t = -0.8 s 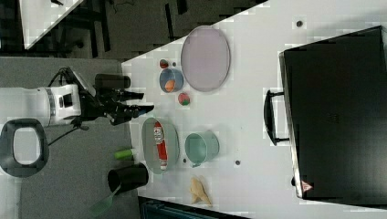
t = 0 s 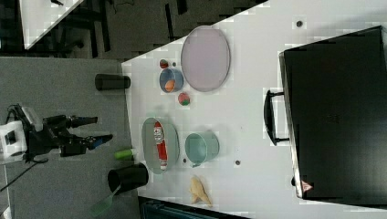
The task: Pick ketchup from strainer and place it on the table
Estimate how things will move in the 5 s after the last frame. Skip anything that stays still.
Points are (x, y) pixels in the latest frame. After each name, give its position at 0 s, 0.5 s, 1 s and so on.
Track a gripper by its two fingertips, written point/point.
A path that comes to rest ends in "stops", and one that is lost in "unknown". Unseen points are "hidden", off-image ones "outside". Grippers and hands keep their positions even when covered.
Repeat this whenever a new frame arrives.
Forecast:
red ketchup bottle: (160, 144) (160, 144) (160, 144) (160, 144) (160, 144) (160, 144) (150, 142) (136, 140) (121, 137) (146, 126) (189, 110)
black robot gripper: (97, 120)/(113, 137) (102, 139)/(114, 147) (117, 146)/(128, 149) (134, 147)/(145, 147) (143, 145)/(154, 145) (152, 143)/(163, 142) (144, 140)/(155, 140) (131, 138)/(142, 138) (117, 135)/(128, 136) (144, 124)/(154, 125) (188, 109)/(199, 110)

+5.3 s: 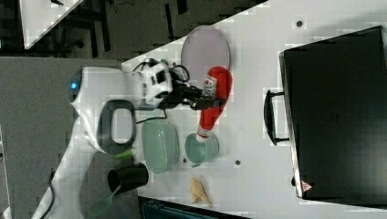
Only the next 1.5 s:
red ketchup bottle: (213, 100) (220, 107) (226, 113) (232, 119)
black robot gripper: (213, 101)/(224, 102) (219, 109)/(230, 109) (224, 117)/(235, 116) (229, 123)/(240, 123)

